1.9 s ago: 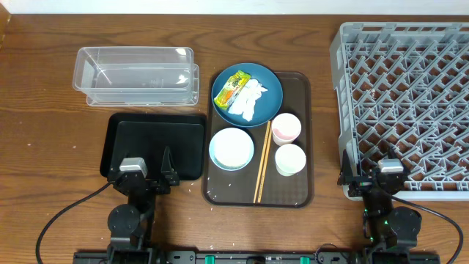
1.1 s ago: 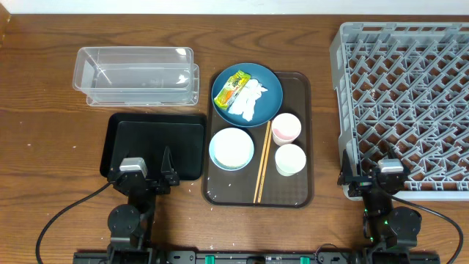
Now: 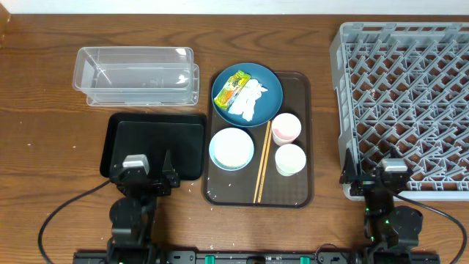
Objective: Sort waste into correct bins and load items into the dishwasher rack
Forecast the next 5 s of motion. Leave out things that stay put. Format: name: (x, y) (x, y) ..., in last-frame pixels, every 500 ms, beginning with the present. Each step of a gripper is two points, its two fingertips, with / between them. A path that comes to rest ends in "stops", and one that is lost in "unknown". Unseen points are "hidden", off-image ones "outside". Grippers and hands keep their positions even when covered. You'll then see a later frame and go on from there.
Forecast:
light blue bowl: (232, 149) (232, 149) (232, 149) (232, 149) (232, 149) (232, 149) (230, 148) (220, 144) (197, 138) (183, 136) (174, 134)
white rice: (232, 148) (232, 148) (232, 148) (232, 148) (232, 148) hidden hidden hidden (187, 137) (175, 143) (167, 151)
robot's left gripper: (132, 154)/(169, 151) (132, 144)/(170, 140) (149, 135)/(185, 132) (212, 122)/(242, 130) (244, 142)/(265, 152) (253, 153)/(260, 157) (253, 155)/(254, 155) (251, 154)/(252, 155) (221, 138)/(221, 138) (187, 128)/(188, 128) (168, 121)/(168, 120)
robot's right gripper: (348, 149)/(390, 148) (352, 131)/(393, 131) (347, 122)/(386, 122) stops

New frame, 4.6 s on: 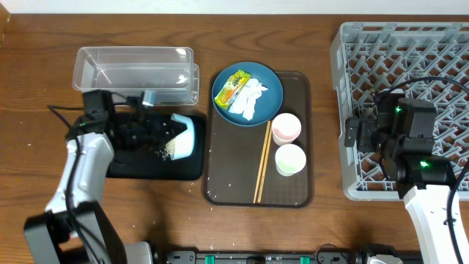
light blue bowl: (182, 136) (171, 133) (163, 133) (156, 132) (164, 132) (188, 138) (212, 144) (226, 148) stops
white rice: (171, 145) (166, 153) (164, 153) (163, 153) stops
robot's left gripper: (184, 127)/(184, 126) (165, 121)/(164, 120) (150, 122)/(150, 122) (149, 120)/(149, 119) (164, 120)/(164, 120) (229, 141)/(230, 141) (242, 157)/(243, 158) (231, 130)/(247, 138) (217, 80)/(233, 84) (227, 97)/(241, 101) (236, 102)/(237, 103)

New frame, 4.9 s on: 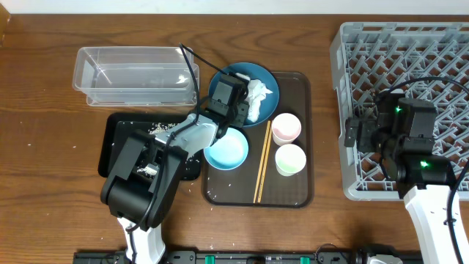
yellow-green snack wrapper: hidden (221, 67) (177, 57) (130, 45) hidden hidden hidden (116, 81) stops
crumpled white napkin: (253, 99) (239, 88) (197, 75) (154, 64) (165, 77) (167, 80) (167, 80) (167, 80) (168, 80) hidden hidden
robot's left gripper: (236, 102)/(237, 103) (225, 84)/(226, 84) (162, 67)/(163, 67) (143, 63)/(144, 62) (144, 69)/(157, 68) (145, 64)/(158, 62) (146, 75)/(159, 73) (155, 75)/(166, 74) (166, 76)/(177, 75) (176, 76)/(187, 75) (177, 78)/(188, 78)

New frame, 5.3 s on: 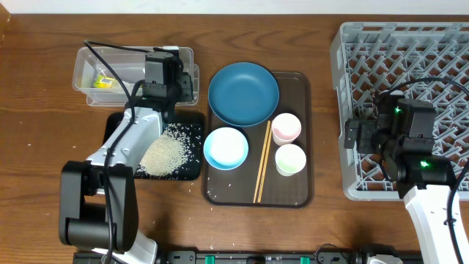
yellow-green snack wrapper: (116, 82) (121, 85) (124, 94) stops
clear plastic bin: (136, 76) (142, 77) (144, 81) (144, 80) stops
robot's left gripper: (175, 78)/(186, 78) (185, 79)/(196, 79) (186, 93)/(197, 93) (186, 93)/(196, 93) (184, 75)/(196, 76) (195, 76)/(207, 77) (195, 89)/(206, 90) (194, 94)/(205, 95) (191, 87)/(204, 88) (190, 81)/(219, 86) (252, 131)/(276, 140)

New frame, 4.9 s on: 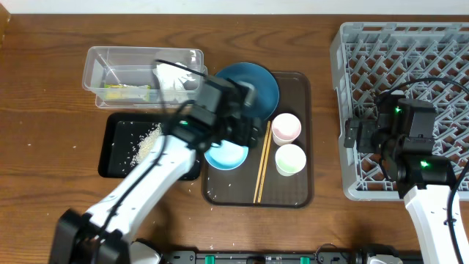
pale green cup: (290, 160) (290, 160) (282, 170) (266, 108) (279, 92) (295, 108) (299, 110) (299, 106) (335, 88) (397, 79) (456, 111)
robot's left gripper: (245, 123)/(269, 132) (271, 157)/(288, 165) (272, 166)/(273, 166) (253, 103)/(254, 104) (272, 95)/(273, 94) (288, 110)/(288, 110) (289, 112)/(290, 112) (286, 112)/(289, 110) (234, 88)/(240, 85) (176, 101)/(187, 98) (146, 121)/(160, 117)
robot's right gripper: (346, 123)/(386, 124) (346, 123)/(386, 124) (346, 125)/(385, 126) (322, 115)/(355, 105) (298, 130)/(312, 100) (296, 128)/(308, 96) (295, 125)/(301, 104) (295, 121)/(303, 103) (330, 97)/(347, 91) (392, 88)/(415, 91) (451, 112)/outside

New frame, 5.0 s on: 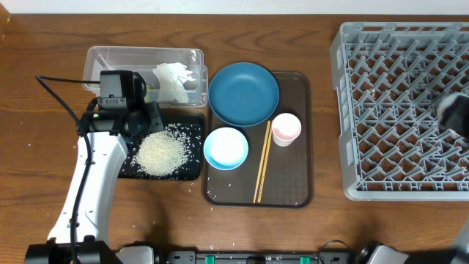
pale pink cup: (286, 129) (286, 129) (286, 129) (286, 129) (286, 129) (286, 129) (284, 125) (273, 106) (262, 87) (267, 89) (273, 93)
robot's left gripper: (146, 121)/(160, 117) (145, 121)/(160, 117) (144, 121)/(159, 117) (141, 121)/(162, 116) (192, 96)/(213, 98) (256, 109)/(274, 114) (268, 129)/(278, 131) (269, 134)/(270, 134) (243, 85)/(243, 85) (258, 93)/(259, 93) (259, 95)/(259, 94)
robot's right gripper: (451, 112)/outside outside outside outside (450, 77)/outside (378, 70)/(412, 73) (376, 72)/(411, 74) (375, 74)/(411, 77) (351, 75)/(379, 70) (285, 112)/(293, 90) (275, 112)/(278, 93)

